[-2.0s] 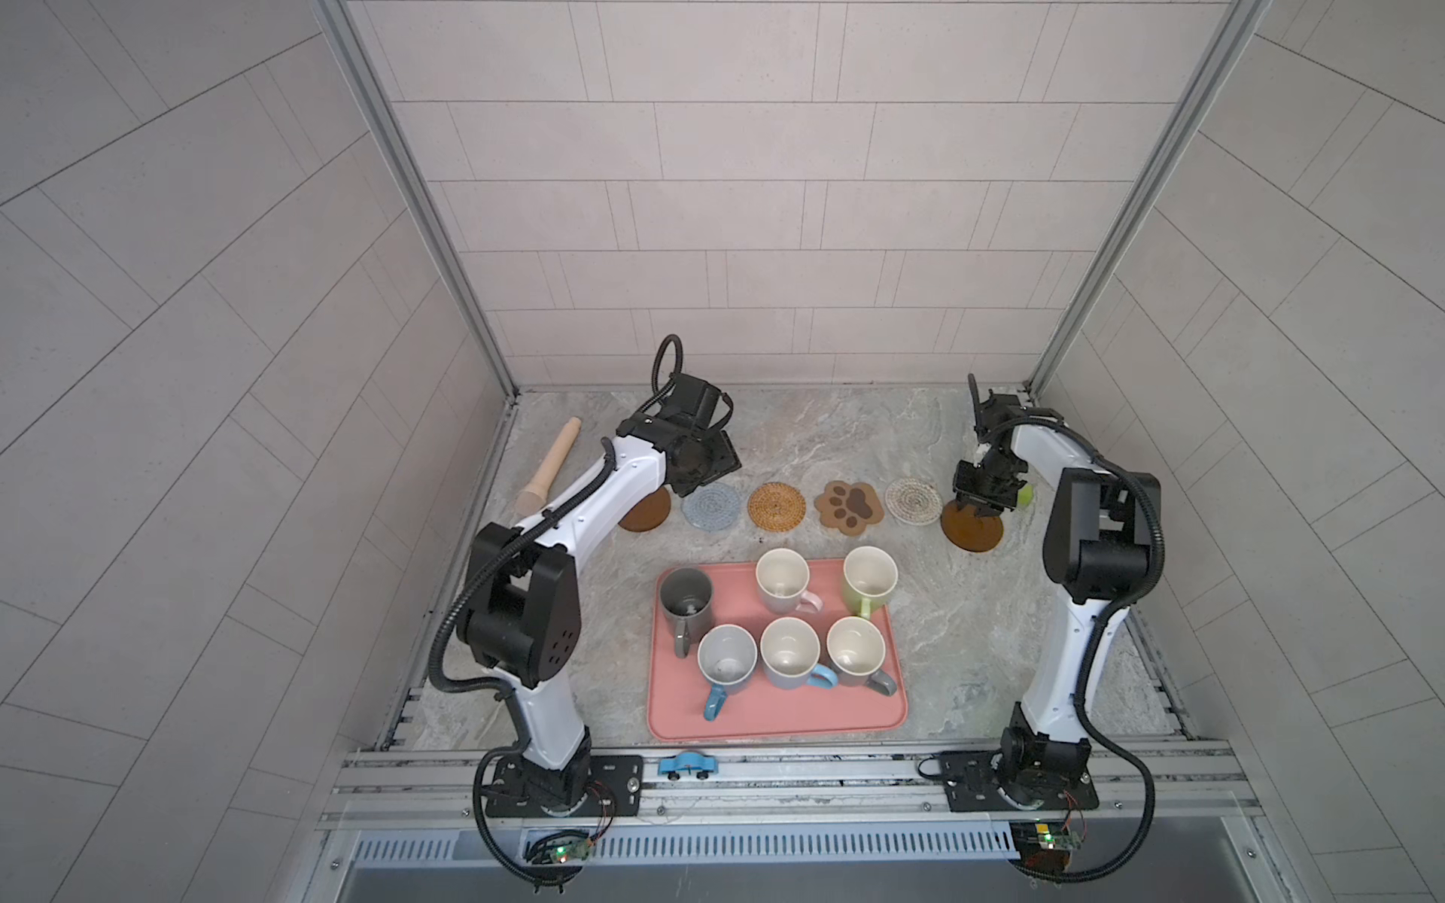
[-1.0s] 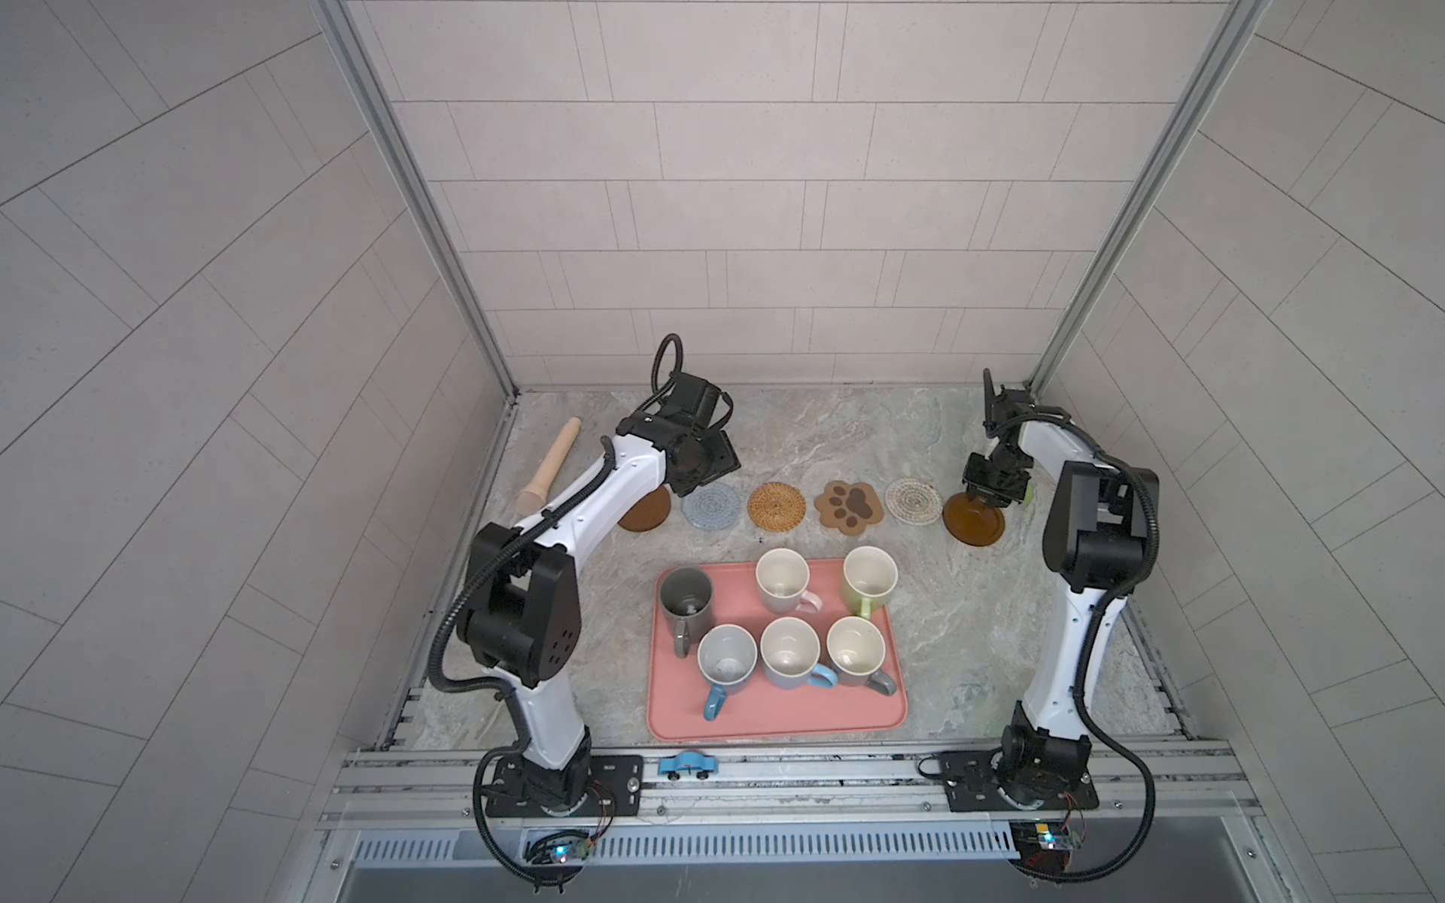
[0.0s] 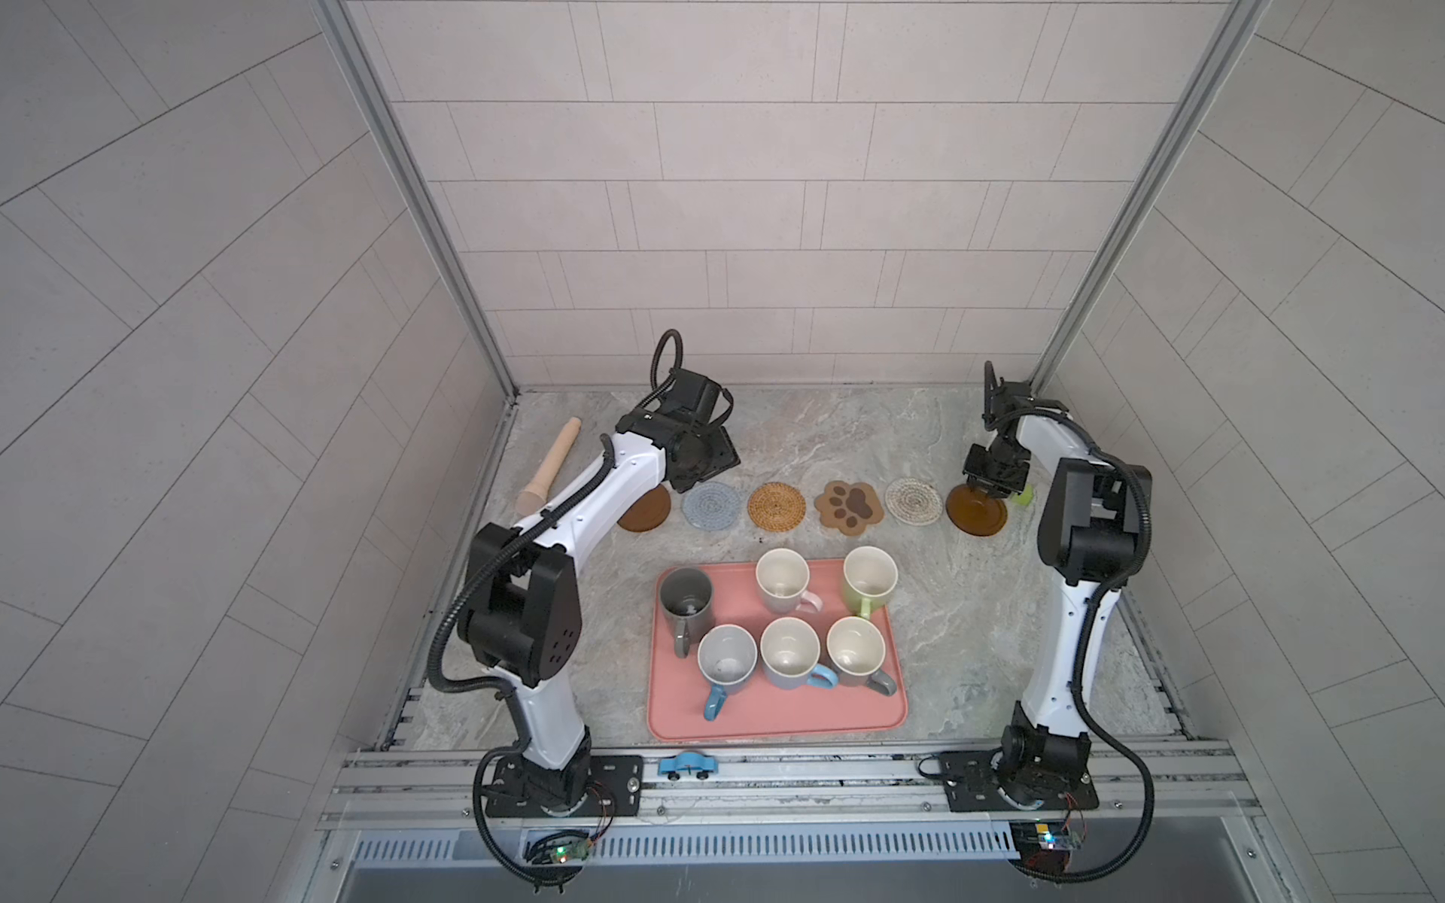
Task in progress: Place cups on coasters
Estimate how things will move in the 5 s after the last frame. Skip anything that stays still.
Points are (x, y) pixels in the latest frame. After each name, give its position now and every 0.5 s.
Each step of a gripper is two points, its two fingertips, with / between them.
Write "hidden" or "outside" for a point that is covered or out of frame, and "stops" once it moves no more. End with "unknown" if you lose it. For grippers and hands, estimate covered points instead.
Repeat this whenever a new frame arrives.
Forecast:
right gripper: (975, 488)/(991, 494) (978, 485)/(994, 492) (978, 481)/(993, 488) (983, 495)/(999, 502) (988, 509)/(1004, 517) (991, 517)/(1007, 526) stops

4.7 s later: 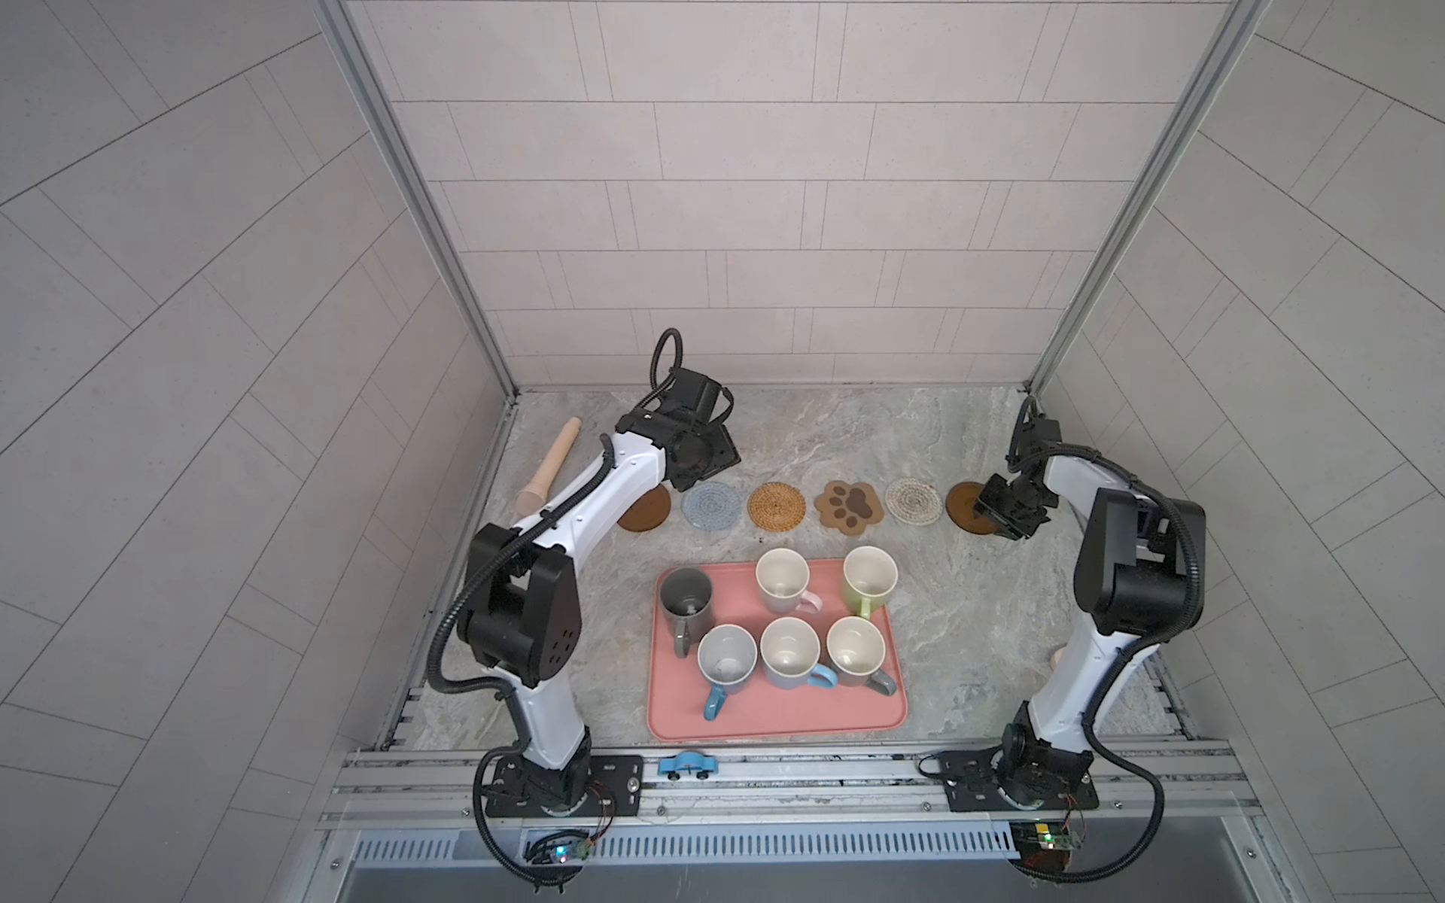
right gripper: (984, 517)/(1000, 528) (980, 515)/(995, 527) (968, 507)/(984, 515) (960, 505)/(977, 509) (957, 509)/(975, 511) (956, 513)/(974, 513) (955, 516)/(973, 514) (953, 517)/(972, 515) (953, 512)/(971, 510) (953, 501)/(971, 499) (955, 478)/(973, 480)

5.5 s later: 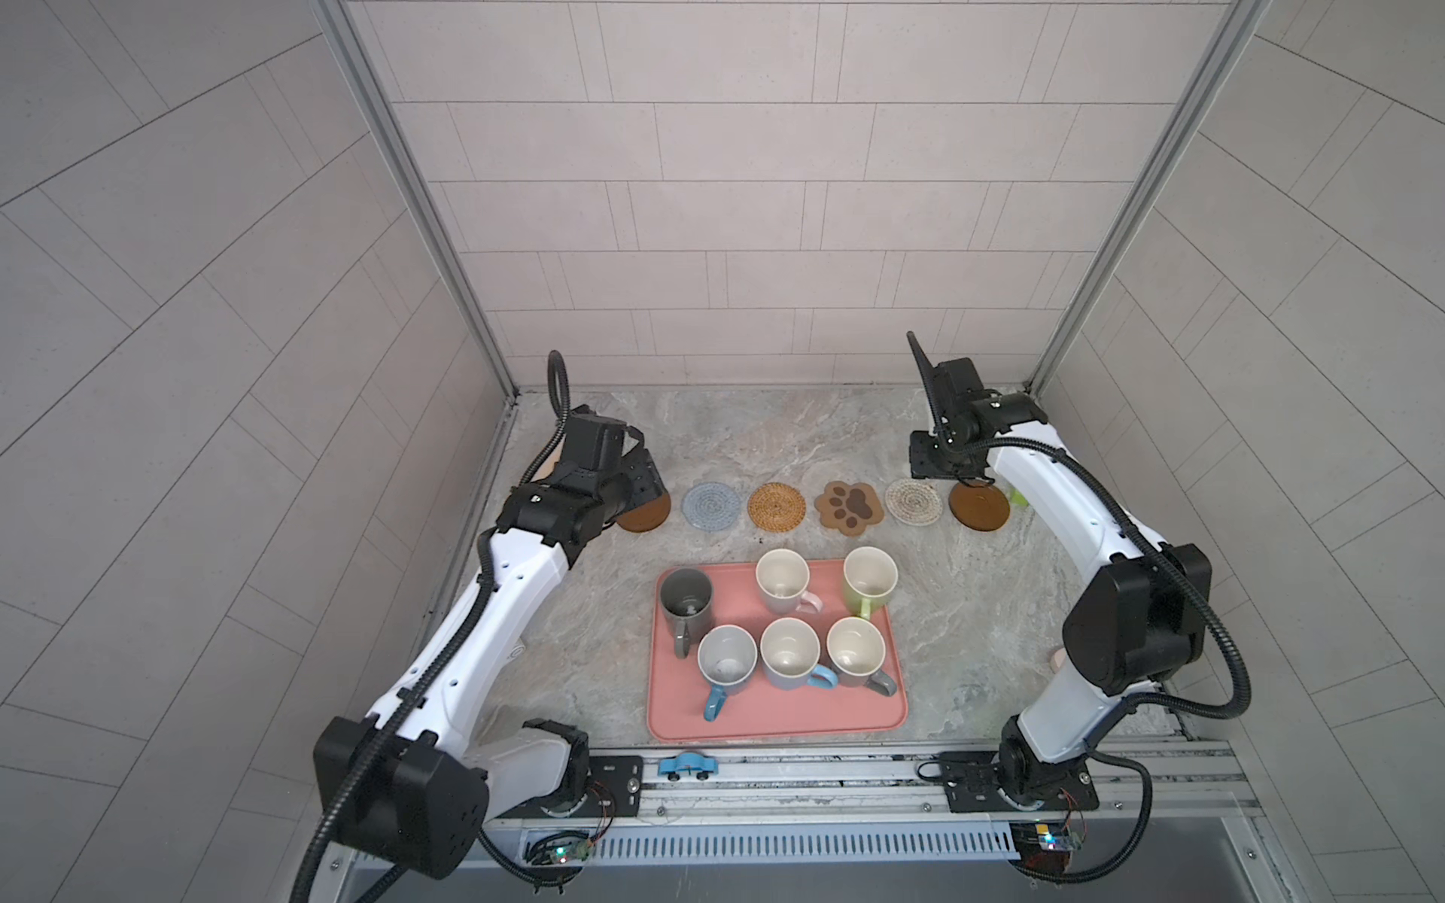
left gripper: (630, 515)/(657, 497) (616, 531)/(641, 512) (611, 539)/(636, 521) (607, 551)/(632, 534) (604, 564)/(629, 548) stops
right gripper: (919, 476)/(939, 479) (883, 517)/(908, 521) (866, 556)/(892, 560) (857, 581)/(885, 585) (853, 599)/(882, 604) (849, 608)/(879, 612) (847, 612)/(876, 616) (852, 612)/(878, 614) (856, 614)/(876, 612) stops

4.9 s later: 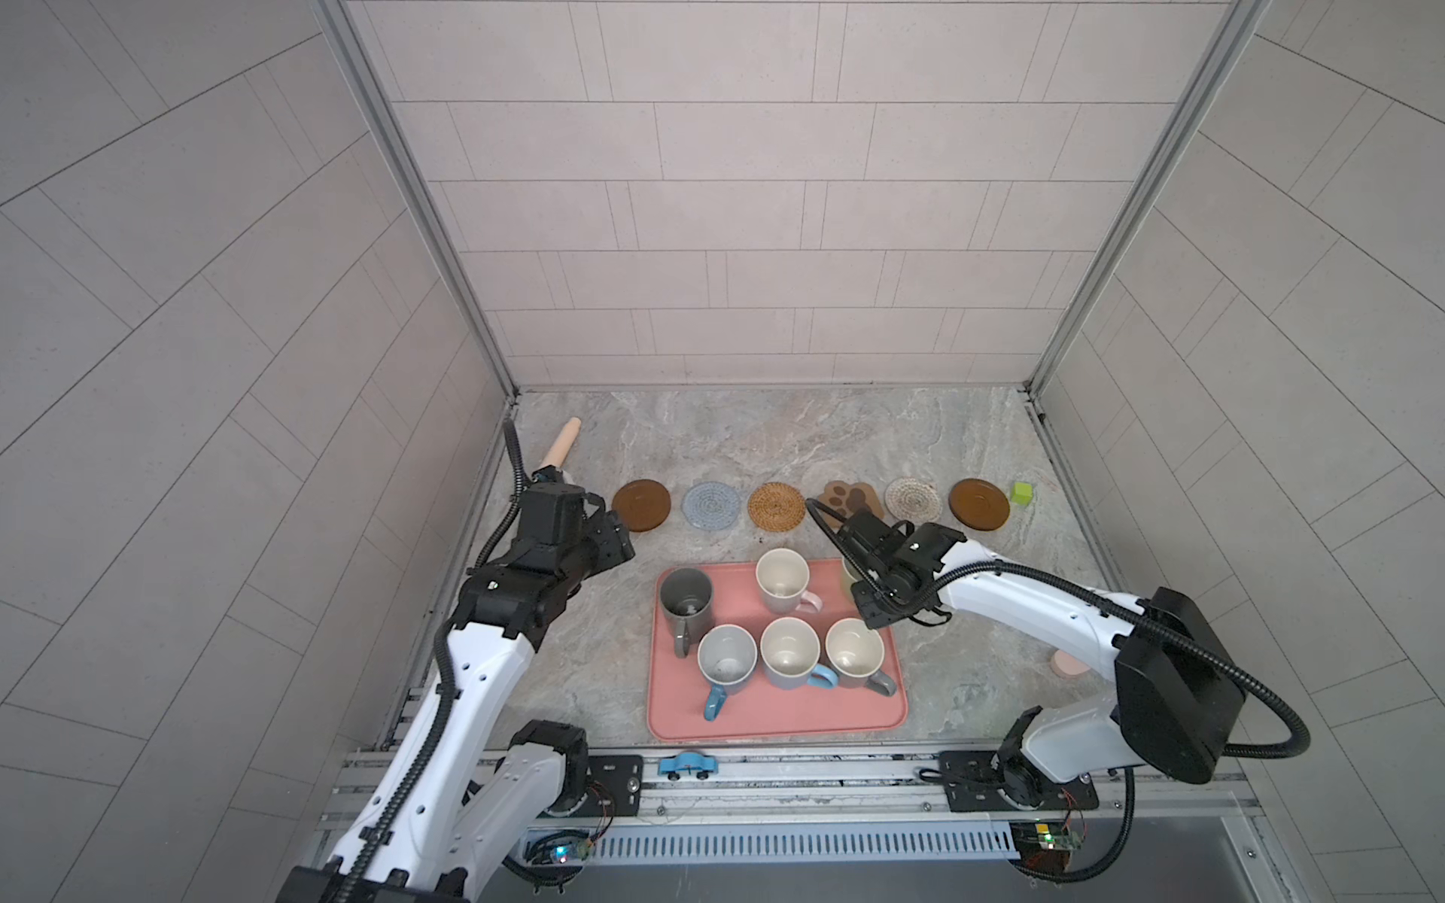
light green mug: (869, 578) (868, 575) (873, 563) (892, 539) (922, 513) (941, 497) (960, 484) (974, 479) (980, 481) stops
right gripper: (865, 614)/(876, 610) (868, 611)/(879, 606) (878, 601)/(890, 596) (900, 575)/(912, 571) (931, 547)/(942, 543) (951, 527)/(963, 523) (969, 510)/(981, 506) (983, 502)/(995, 497) (989, 506)/(1001, 501) stops

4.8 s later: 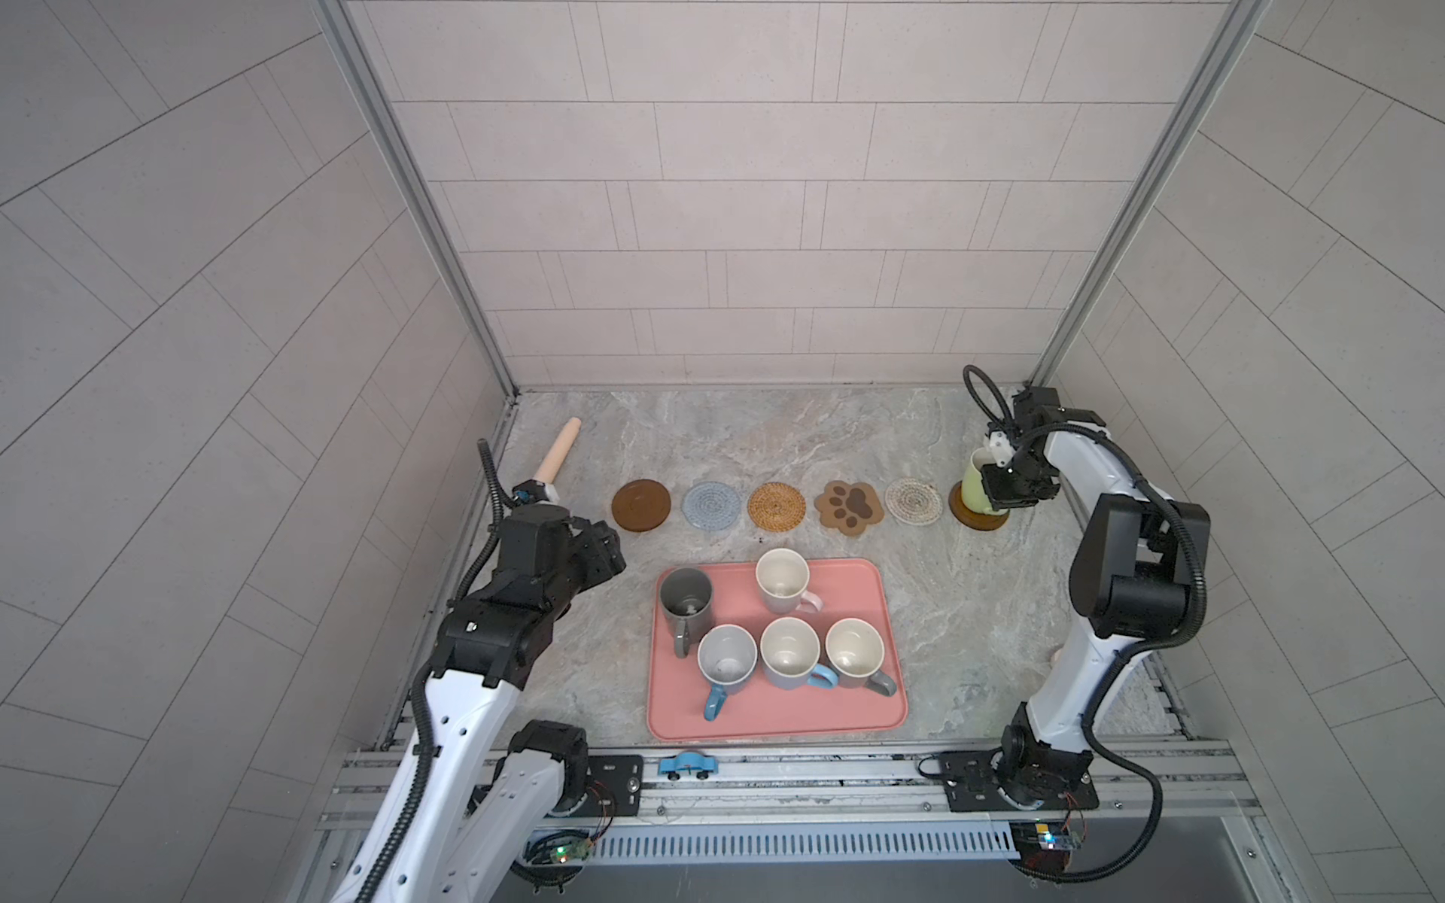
right gripper: (996, 508)/(1007, 503) (996, 508)/(1007, 503) (996, 508)/(1007, 504) (996, 510)/(1007, 506) (996, 510)/(1007, 506) (995, 512)/(1009, 506) (993, 515)/(1016, 508) (998, 507)/(1024, 501) (984, 501)/(1010, 496) (957, 501)/(982, 495) (908, 527)/(933, 518)

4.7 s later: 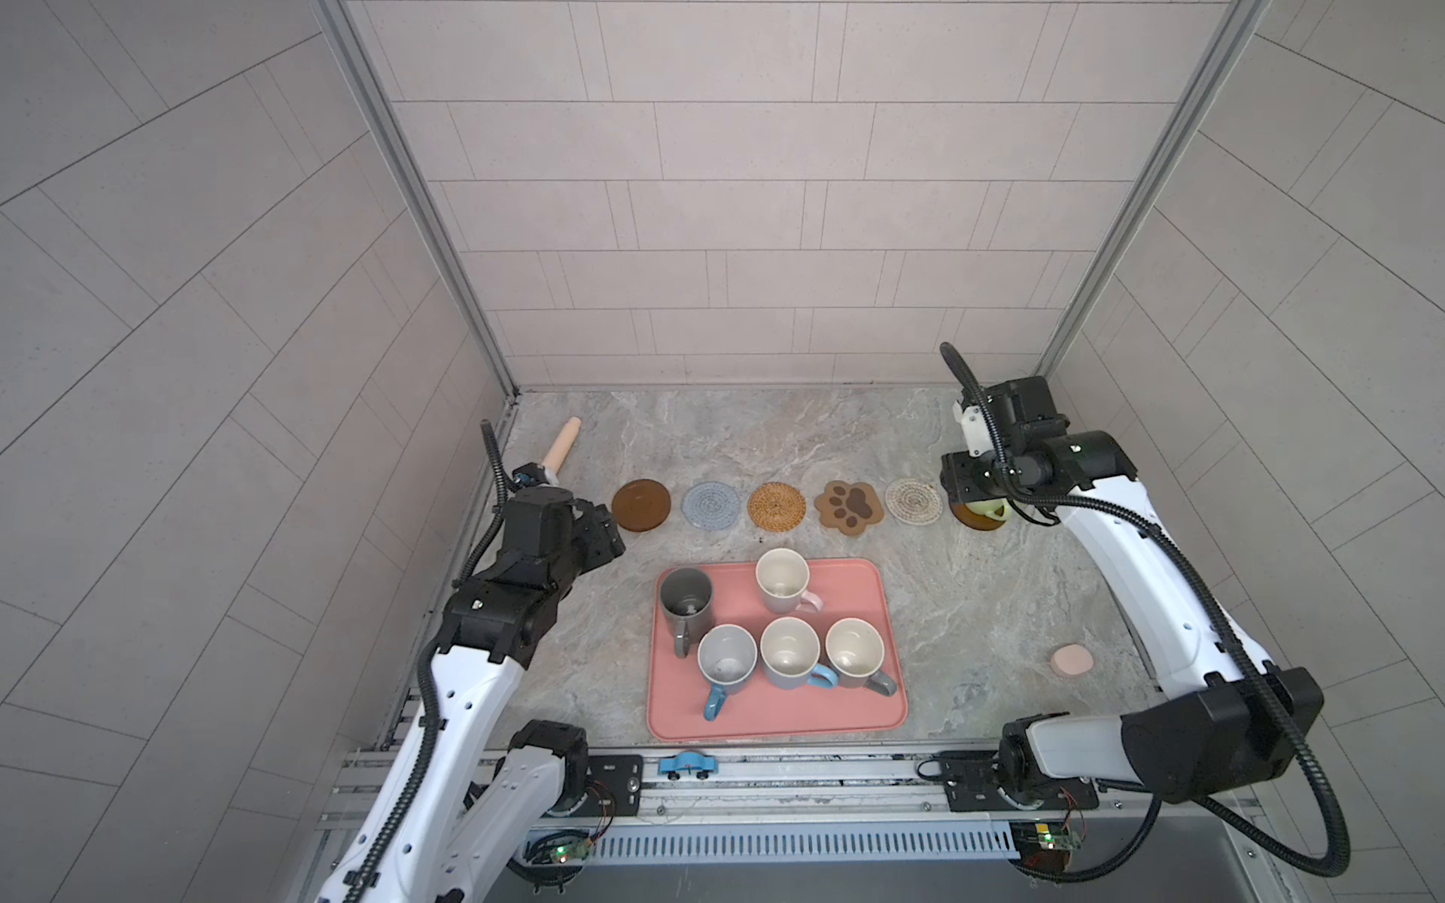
right gripper: (946, 501)/(971, 494) (883, 544)/(907, 534) (821, 587)/(844, 574) (805, 600)/(827, 586) (802, 606)/(825, 592) (801, 607)/(822, 594) (799, 607)/(820, 594) (802, 603)/(813, 594) (804, 598)/(815, 589) (809, 593)/(820, 584) (815, 587)/(826, 578)

